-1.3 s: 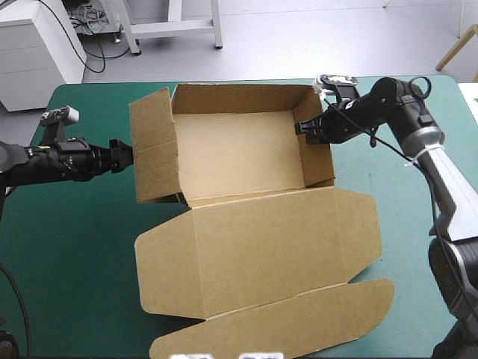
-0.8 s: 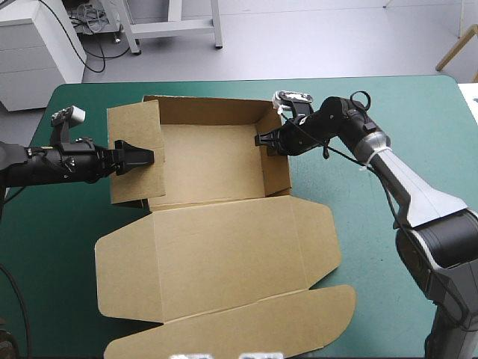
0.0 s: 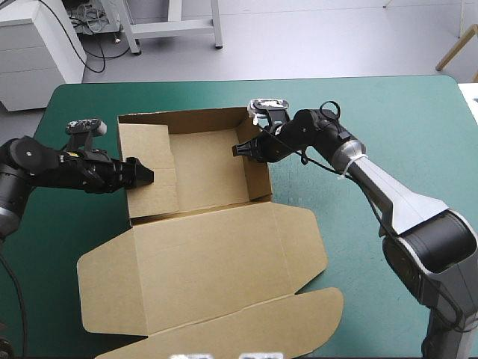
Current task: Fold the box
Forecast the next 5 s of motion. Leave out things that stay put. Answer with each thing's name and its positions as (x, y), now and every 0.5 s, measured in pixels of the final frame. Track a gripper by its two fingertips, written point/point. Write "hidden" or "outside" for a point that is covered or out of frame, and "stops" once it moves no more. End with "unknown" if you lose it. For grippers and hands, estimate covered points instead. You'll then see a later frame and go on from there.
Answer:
brown cardboard box: (202, 233) (197, 239) (207, 242) (256, 242) (258, 247) stops
left gripper: (152, 174)/(152, 179) (124, 195)/(128, 193) (134, 192)/(138, 190) (185, 186)/(190, 186) (192, 184)/(197, 185) (188, 183)/(201, 186) (185, 181)/(205, 187) (183, 179)/(206, 185) (183, 165)/(206, 171) (176, 130)/(198, 135) (144, 95)/(163, 111)
right gripper: (252, 161)/(257, 161) (250, 168)/(255, 168) (260, 170)/(265, 170) (311, 168)/(316, 167) (316, 176)/(321, 175) (311, 177)/(324, 176) (307, 178)/(328, 177) (305, 179)/(329, 177) (305, 173)/(328, 172) (312, 145)/(335, 143) (315, 143)/(340, 143)

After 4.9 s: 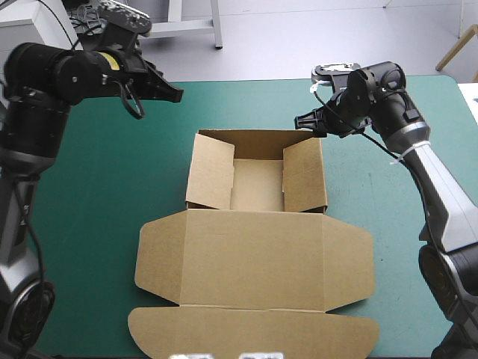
brown cardboard box: (255, 248) (255, 248) (255, 248) (256, 249) (297, 230) (366, 200) (417, 208) (417, 211) (419, 208) (420, 205) (422, 202)
left gripper: (149, 81)/(171, 94) (122, 156)/(130, 182) (110, 262)/(114, 294) (108, 301)/(112, 334) (107, 305)/(111, 338) stops
right gripper: (317, 137)/(342, 136) (310, 173)/(333, 171) (304, 178)/(327, 177) (309, 180)/(321, 179) (359, 167)/(364, 166) (434, 145)/(439, 145) outside outside outside outside (406, 287)/(397, 310)

